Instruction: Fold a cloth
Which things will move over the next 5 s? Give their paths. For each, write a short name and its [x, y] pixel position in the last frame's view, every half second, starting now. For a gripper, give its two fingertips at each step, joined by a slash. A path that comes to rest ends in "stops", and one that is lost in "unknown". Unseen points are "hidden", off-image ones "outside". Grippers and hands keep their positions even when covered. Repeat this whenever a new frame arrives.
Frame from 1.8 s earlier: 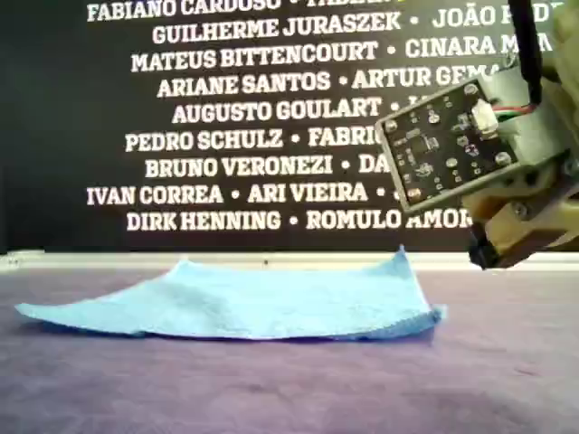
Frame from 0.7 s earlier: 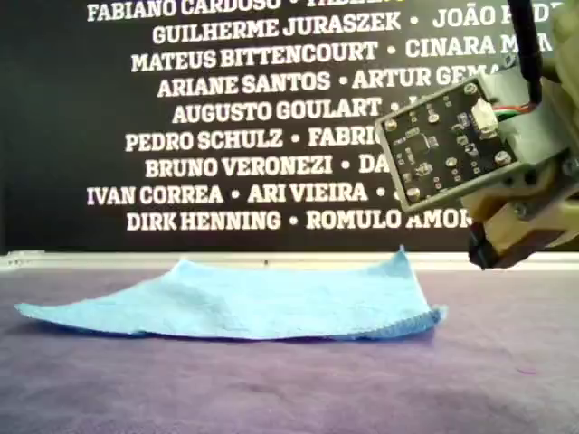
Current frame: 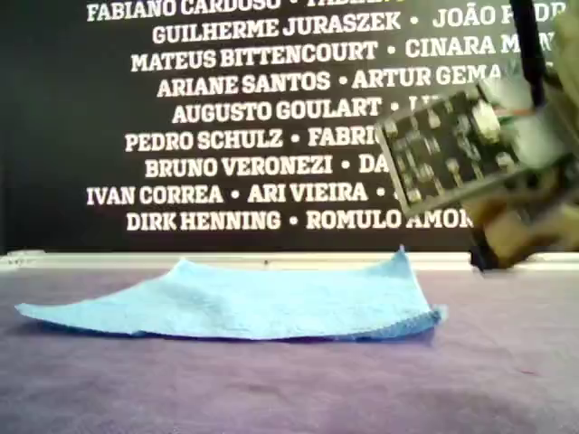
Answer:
left gripper: outside outside outside outside [0, 346]/[14, 310] [0, 343]/[32, 306] [7, 340]/[45, 303] [17, 337]/[55, 301] [26, 335]/[66, 298] [36, 331]/[67, 302] [38, 331]/[53, 314]
right gripper: [482, 269]/[473, 260] [428, 169]/[418, 138] [416, 169]/[404, 137] [432, 259]/[419, 221] [417, 299]/[393, 256] [410, 334]/[384, 293] [413, 338]/[388, 298] [418, 335]/[394, 296] [423, 332]/[400, 293] [423, 331]/[404, 301] [421, 332]/[412, 316]

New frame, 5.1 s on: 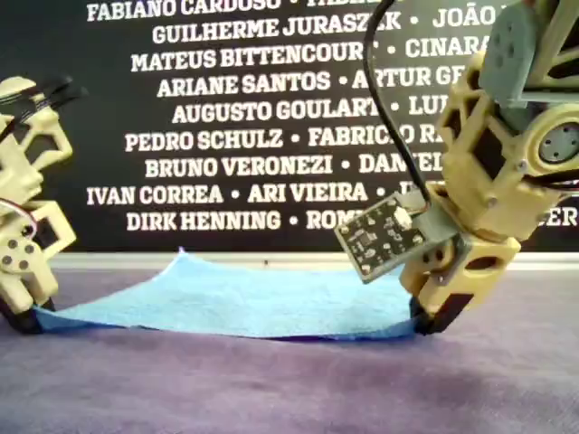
light blue cloth: [258, 299] [233, 297] [232, 297] [232, 271] [241, 269] [247, 272] [254, 272] [260, 272] [258, 274] [254, 276] [253, 278]
left gripper: [38, 331]/[52, 316] [0, 315]/[2, 299] outside [0, 267]/[5, 254] [74, 246]/[82, 239] [126, 240]/[134, 235] [140, 239]/[148, 234] [140, 241]/[147, 235] [140, 243]/[155, 225] stops
right gripper: [421, 332]/[413, 318] [418, 308]/[411, 298] [441, 308]/[433, 297] [430, 212]/[422, 203] [392, 219]/[385, 212] [373, 229]/[367, 223] [376, 228]/[371, 222] [383, 229]/[377, 223] [384, 236]/[370, 220] stops

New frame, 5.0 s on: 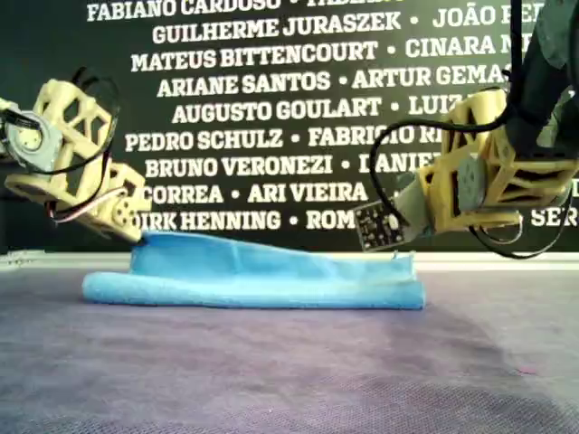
left gripper: [141, 244]/[158, 222] [131, 212]/[152, 181] [44, 127]/[67, 90] outside outside outside [54, 279]/[80, 234] [77, 290]/[99, 248] [100, 301]/[118, 262] [106, 303]/[123, 264] [107, 303]/[124, 264]
right gripper: [385, 238]/[368, 218] [404, 203]/[387, 181] [442, 112]/[422, 83] [520, 140]/[499, 104] [505, 132]/[485, 96] [455, 215]/[435, 179] [421, 269]/[403, 234] [411, 280]/[397, 246] [400, 291]/[391, 258] [400, 298]/[390, 266] [399, 307]/[390, 276]

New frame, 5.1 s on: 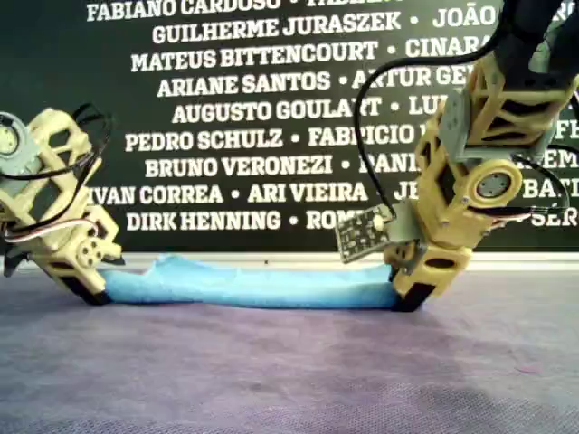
light blue cloth: [256, 285] [258, 284] [255, 286] [251, 289] [249, 298] [251, 307] [249, 312] stops
left gripper: [107, 303]/[124, 264] [107, 302]/[115, 289] [90, 294]/[97, 284] [70, 293]/[78, 283] [42, 311]/[51, 297] [26, 314]/[34, 302] [15, 326]/[28, 307] [0, 337]/[26, 298] outside outside outside
right gripper: [399, 309]/[390, 278] [398, 297]/[392, 281] [408, 298]/[401, 283] [418, 299]/[410, 284] [432, 301]/[423, 286] [445, 318]/[436, 300] [448, 325]/[436, 303] [471, 323]/[448, 284] [489, 279]/[466, 235] [479, 242]/[457, 200] [499, 365]/[468, 311]

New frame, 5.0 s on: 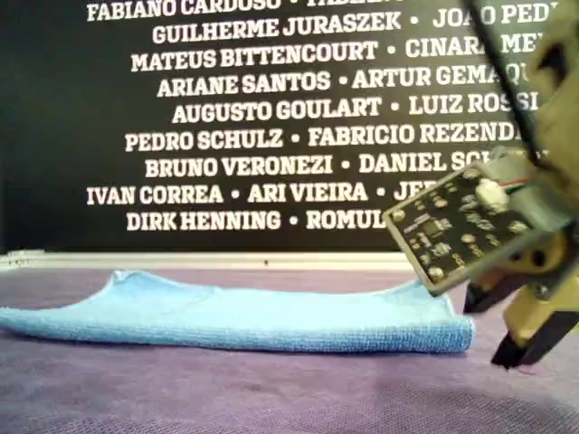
light blue cloth: [249, 316] [249, 316] [249, 316] [249, 316] [247, 316] [245, 309] [241, 299] [212, 298] [176, 299] [140, 300] [140, 300]
right gripper: [499, 365]/[468, 311] [479, 348]/[445, 291] [463, 339]/[432, 286] [452, 361]/[420, 310] [444, 342]/[421, 309] [406, 296]/[390, 275] [348, 232]/[338, 221] [249, 243]/[241, 234] [139, 273]/[133, 264] [30, 303]/[25, 294] [119, 173]/[112, 163]

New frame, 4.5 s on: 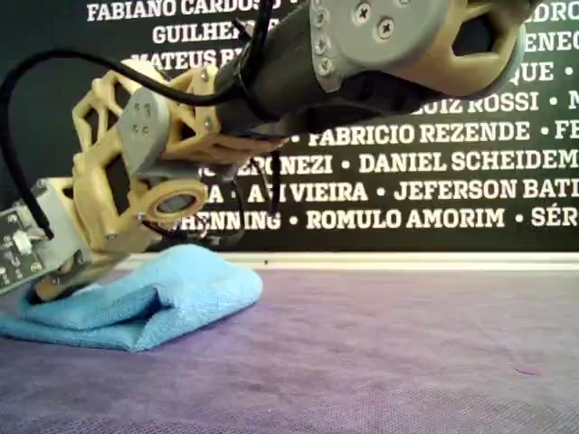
right gripper: [30, 303]/[25, 294] [119, 173]/[112, 163] [208, 44]/[200, 32] outside outside [554, 110]/[538, 83] outside outside outside [577, 284]/[575, 274] [577, 291]/[569, 283]

